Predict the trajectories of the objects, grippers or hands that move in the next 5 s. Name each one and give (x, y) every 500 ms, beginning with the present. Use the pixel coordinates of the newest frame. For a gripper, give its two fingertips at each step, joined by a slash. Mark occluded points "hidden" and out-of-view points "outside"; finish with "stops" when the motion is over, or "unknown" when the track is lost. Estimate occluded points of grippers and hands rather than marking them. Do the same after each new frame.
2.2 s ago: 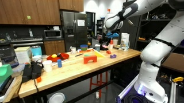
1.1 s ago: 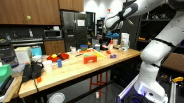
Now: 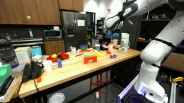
gripper: (107, 46)/(101, 47) (107, 46)/(101, 47) (107, 46)/(101, 47) (107, 46)/(101, 47) (107, 46)/(101, 47) (106, 45)/(101, 47) (102, 44)/(98, 46) (98, 47)/(95, 49) (96, 47)/(93, 50) (94, 53)/(91, 55) (98, 54)/(95, 56)

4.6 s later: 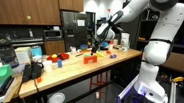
gripper: (95, 53)/(92, 55) (99, 54)/(96, 56) (98, 53)/(95, 55) (99, 52)/(97, 55) (103, 51)/(101, 54) (102, 51)/(103, 54) (101, 52)/(103, 56) (102, 52)/(104, 56) (103, 52)/(103, 55) (103, 52)/(102, 56) (102, 51)/(101, 55)

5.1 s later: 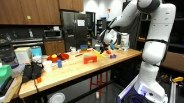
yellow wedge block: (99, 54) (99, 54) (99, 54) (99, 54) (99, 53) (99, 51) (100, 49) (100, 45) (99, 38) (100, 42) (101, 45)
gripper: (102, 50)/(101, 54) (100, 47)/(98, 50) (99, 49)/(97, 52) (99, 53)/(98, 56) (98, 55)/(98, 56) (100, 52)/(99, 54) (99, 49)/(99, 51) (98, 45)/(99, 47) (97, 38)/(98, 41) (99, 40)/(99, 43) (100, 46)/(100, 48)

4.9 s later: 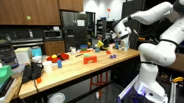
yellow wedge block: (101, 45) (100, 47) (99, 49) (98, 50) (97, 51) (96, 52) (96, 52) (96, 52) (95, 52) (94, 51) (94, 50)
gripper: (100, 46)/(100, 48) (100, 49)/(100, 50) (98, 51)/(99, 52) (97, 51)/(98, 53) (95, 52)/(96, 54) (95, 53)/(96, 55) (95, 54)/(96, 55) (95, 54)/(96, 55) (94, 53)/(95, 55) (93, 51)/(95, 53) (93, 51)/(95, 53)

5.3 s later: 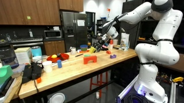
yellow wedge block: (93, 50) (92, 50) (91, 50) (90, 50) (90, 51) (91, 51) (92, 52) (93, 55) stops

